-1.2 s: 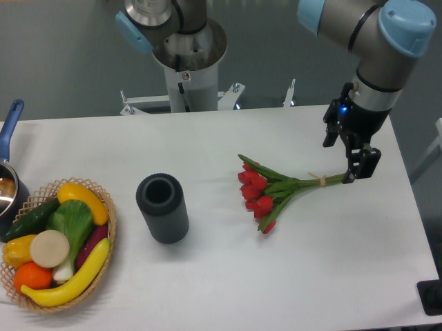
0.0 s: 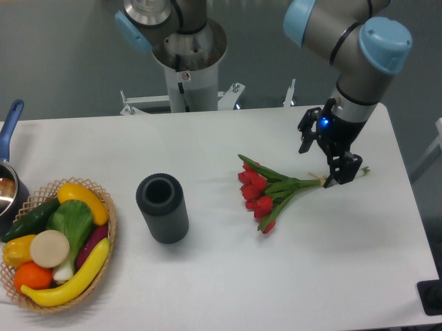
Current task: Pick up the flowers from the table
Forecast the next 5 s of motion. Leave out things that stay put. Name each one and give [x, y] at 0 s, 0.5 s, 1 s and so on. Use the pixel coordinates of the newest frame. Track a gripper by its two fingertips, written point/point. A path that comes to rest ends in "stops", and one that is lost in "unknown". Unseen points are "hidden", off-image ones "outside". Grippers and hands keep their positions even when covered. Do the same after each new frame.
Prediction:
bouquet of red tulips: [280, 189] [280, 189] [280, 189] [280, 189] [280, 189] [280, 189] [279, 191] [278, 196] [277, 202] [267, 194] [259, 181]
gripper: [327, 184]/[304, 153] [317, 191]/[295, 161] [315, 193]/[295, 163] [302, 196]/[285, 167] [297, 199]/[281, 170] [293, 198]/[279, 173] [293, 193]/[284, 179] [302, 192]/[294, 180] [297, 206]/[288, 195] [280, 217]/[265, 206] [263, 204]/[245, 192]

